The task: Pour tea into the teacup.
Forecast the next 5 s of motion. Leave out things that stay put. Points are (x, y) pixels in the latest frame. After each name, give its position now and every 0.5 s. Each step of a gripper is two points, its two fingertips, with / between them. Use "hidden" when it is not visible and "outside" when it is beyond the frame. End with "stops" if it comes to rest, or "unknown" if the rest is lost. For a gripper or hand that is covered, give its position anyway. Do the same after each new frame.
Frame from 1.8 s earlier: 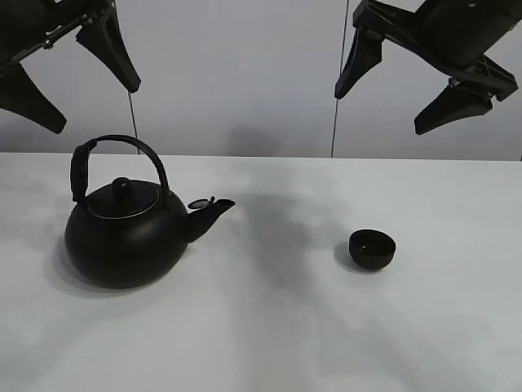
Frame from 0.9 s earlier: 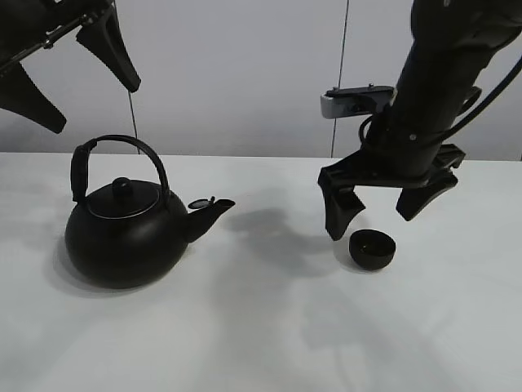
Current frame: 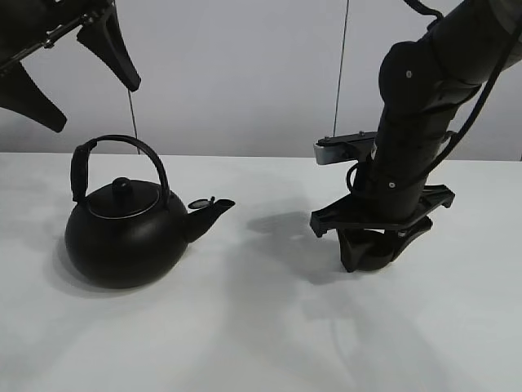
small black teacup: (371, 251) (349, 221) (286, 227) (275, 243) (277, 248) stops
right gripper: (349, 270)/(391, 259) (324, 242)/(366, 230) (263, 251)/(305, 234) (257, 267)/(296, 249) (259, 273)/(298, 253) (256, 275)/(301, 254) (307, 257)/(347, 236) (439, 207)/(456, 192) (518, 177)/(520, 166) outside outside

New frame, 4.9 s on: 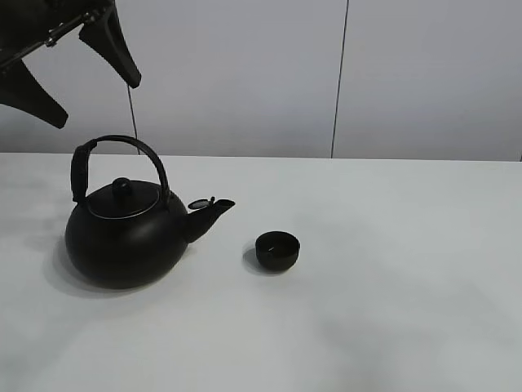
left gripper: (64, 126)/(137, 86) (64, 126)/(137, 86) (64, 125)/(137, 85) (64, 124)/(137, 84) (64, 123)/(137, 83) outside (62, 115)/(60, 103) (91, 156)/(85, 147) (94, 154)/(86, 145) (94, 162)/(86, 153) (97, 172)/(88, 164)

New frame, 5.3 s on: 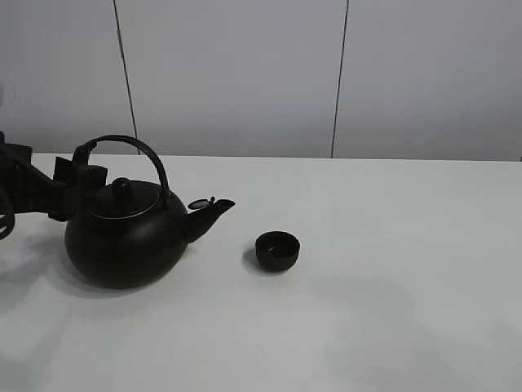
black teapot with arched handle: (133, 223) (133, 223) (133, 223) (133, 223) (129, 223) (130, 224) (142, 210) (161, 190) (169, 182) (167, 186) (169, 181)
left gripper: (105, 179)/(95, 171) (99, 166)/(88, 158) (98, 185)/(91, 171) (93, 194)/(98, 170) (91, 200)/(97, 169) (93, 201)/(99, 167) (110, 185)/(117, 151) (133, 164)/(140, 131) (142, 154)/(149, 124) (142, 158)/(149, 127) (145, 151)/(152, 122)

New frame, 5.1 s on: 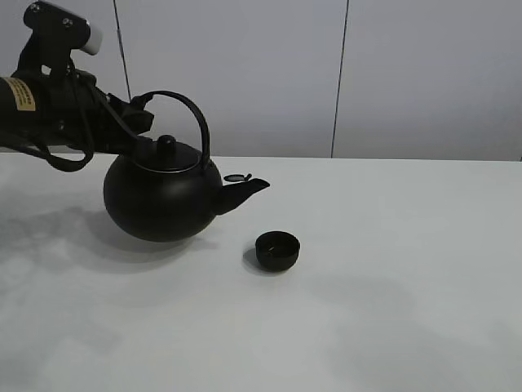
black teapot with arched handle: (170, 180) (173, 182) (178, 182) (184, 180) (186, 179) (184, 181) (186, 179) (189, 177) (183, 171) (156, 169) (131, 198)
left gripper: (146, 149)/(153, 121) (151, 151)/(159, 122) (156, 151)/(164, 122) (163, 149)/(171, 120) (167, 148)/(176, 119) (166, 150)/(176, 120) (168, 148)/(176, 119) (169, 145)/(177, 118) (159, 140)/(164, 115) (123, 139)/(124, 118) (99, 167)/(100, 146)

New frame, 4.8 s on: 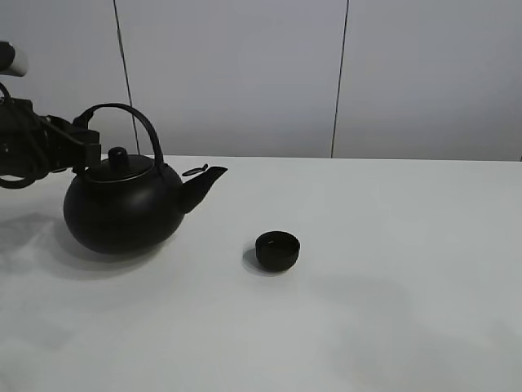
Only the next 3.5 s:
black teapot with arched handle: (130, 190) (133, 211) stops
left gripper: (98, 158)/(98, 137) (100, 177)/(105, 155) (103, 163)/(114, 140) (100, 146)/(104, 130) (98, 137)/(99, 125) outside outside outside

